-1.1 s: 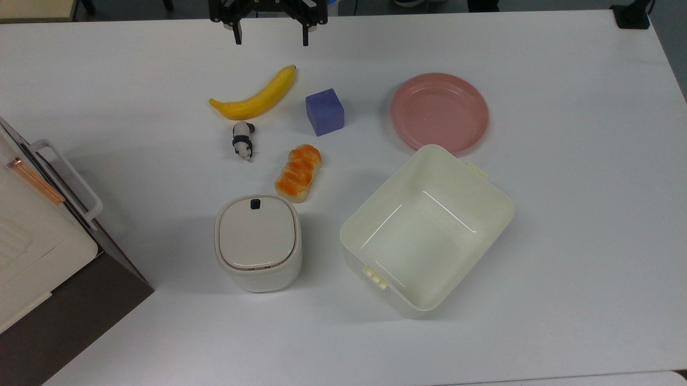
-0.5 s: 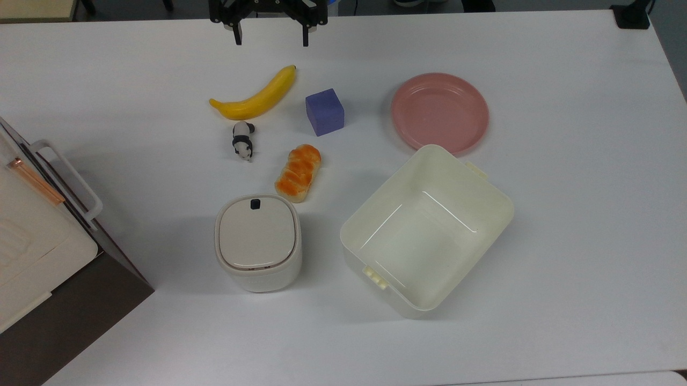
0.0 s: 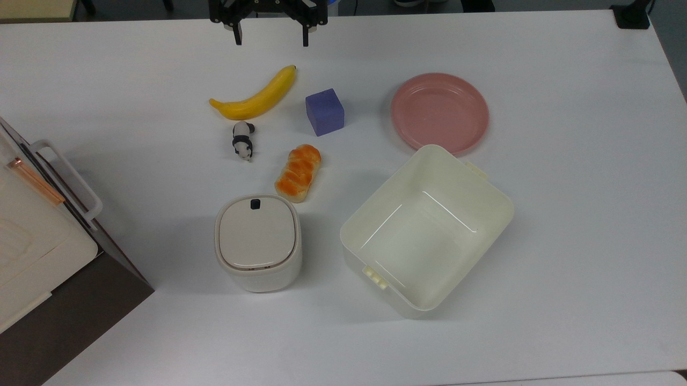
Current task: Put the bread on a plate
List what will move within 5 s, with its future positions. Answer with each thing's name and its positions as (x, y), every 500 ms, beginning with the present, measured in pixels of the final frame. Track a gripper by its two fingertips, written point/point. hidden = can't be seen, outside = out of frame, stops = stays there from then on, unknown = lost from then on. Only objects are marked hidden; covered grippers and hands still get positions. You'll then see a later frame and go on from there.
golden bread roll: (298, 173) (298, 173) (298, 173) (298, 173) (298, 173) (298, 173) (298, 173) (298, 173) (301, 174) (307, 166) (342, 129)
gripper: (243, 40)/(302, 41) (243, 40)/(302, 41) (243, 39)/(302, 43) (242, 63)/(299, 70) (248, 113)/(300, 119) (261, 147)/(307, 154) (268, 163)/(313, 170) (280, 170)/(322, 180) (292, 176)/(315, 182) (290, 170)/(309, 174) (330, 131)/(352, 131)

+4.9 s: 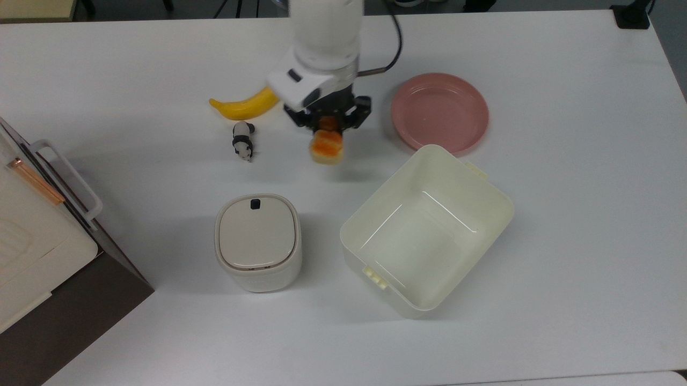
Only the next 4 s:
golden bread roll: (328, 136) (392, 103) (448, 80) (473, 83) (461, 104) stops
gripper: (317, 137)/(339, 137) (380, 100)/(402, 97) (441, 76)/(461, 70) (459, 92)/(482, 85) (445, 106)/(479, 95) (420, 112)/(463, 103) (327, 83)/(381, 85) (272, 61)/(328, 66) (264, 47)/(321, 52)

